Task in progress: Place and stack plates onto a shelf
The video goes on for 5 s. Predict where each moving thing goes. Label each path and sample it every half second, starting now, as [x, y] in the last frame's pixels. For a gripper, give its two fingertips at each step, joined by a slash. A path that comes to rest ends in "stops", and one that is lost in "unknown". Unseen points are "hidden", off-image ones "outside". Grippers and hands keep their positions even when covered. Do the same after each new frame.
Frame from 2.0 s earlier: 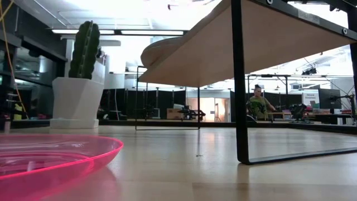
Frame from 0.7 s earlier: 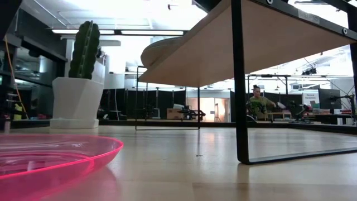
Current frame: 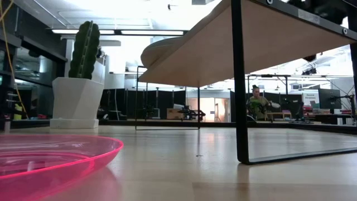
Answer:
right gripper: [276, 51]/[274, 48] [280, 65]/[277, 61] [277, 71]/[274, 67] [272, 69]/[269, 64] [267, 57]/[265, 52] [267, 55]/[264, 49] [268, 50]/[265, 44] [267, 44]/[264, 39] [267, 40]/[264, 34] stops

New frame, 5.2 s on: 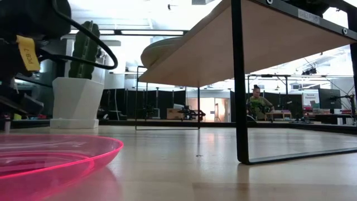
translucent pink plate: hidden hidden hidden hidden [206, 2] [231, 11] [253, 17] [249, 19] [248, 21] hidden hidden
left gripper: outside outside outside outside [182, 13]/[185, 9] [197, 25]/[200, 21] [204, 32]/[207, 28] [200, 32]/[204, 27] [194, 33]/[201, 26] outside outside
right gripper: [267, 39]/[264, 34] [267, 39]/[264, 34] [267, 39]/[264, 34] [267, 39]/[264, 34] [267, 39]/[264, 34] [267, 39]/[264, 34] [267, 39]/[264, 34] [267, 39]/[264, 34] [266, 39]/[263, 34] [258, 38]/[255, 32] [248, 36]/[245, 31]

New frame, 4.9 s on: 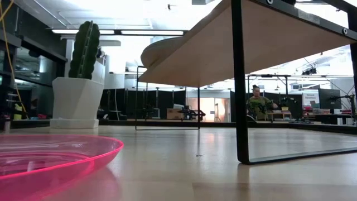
translucent pink plate: [25, 162] [25, 162] [25, 162] [25, 162] [25, 162] [25, 162] [23, 156] [17, 106] hidden [218, 1] [230, 7]
left gripper: outside outside outside outside outside [52, 144]/[35, 142] [46, 143]/[38, 145] [38, 85]/[32, 87] outside [197, 8]/[200, 5] [199, 20]/[202, 17]
right gripper: [248, 36]/[245, 31] [248, 36]/[245, 31] [253, 35]/[250, 29] [257, 34]/[254, 29] [260, 34]/[257, 28] [263, 34]/[261, 28] stops

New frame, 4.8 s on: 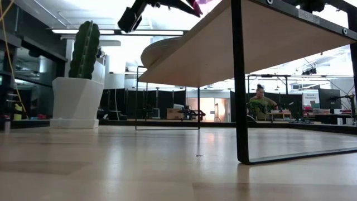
translucent pink plate: [224, 4] [237, 10] [259, 8] [245, 19] hidden hidden hidden hidden hidden hidden hidden
left gripper: [200, 17]/[202, 14] [199, 24]/[201, 21] [211, 20]/[214, 15] [200, 25]/[202, 20] [195, 28]/[203, 19] [193, 30]/[205, 18] outside outside [91, 15]/[93, 12] [90, 17]/[92, 15] [89, 22]/[91, 20]
right gripper: [263, 34]/[261, 28] [263, 34]/[261, 28] [263, 34]/[261, 28] [263, 34]/[261, 28] [263, 34]/[261, 28] [261, 34]/[258, 28] [254, 34]/[251, 28] [250, 34]/[248, 28] [251, 34]/[248, 28] [256, 32]/[253, 27] [264, 30]/[261, 25]

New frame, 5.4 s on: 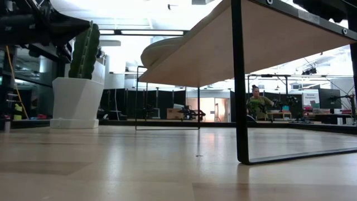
left gripper: [89, 26]/[90, 23] [89, 27]/[91, 24] [89, 28]/[91, 26] [89, 28]/[91, 26] [89, 28]/[91, 26] [89, 36]/[91, 33] [90, 43]/[91, 40] stops
right gripper: [271, 28]/[268, 23] [278, 34]/[275, 30] [280, 42]/[278, 39] [281, 50]/[279, 47] stops

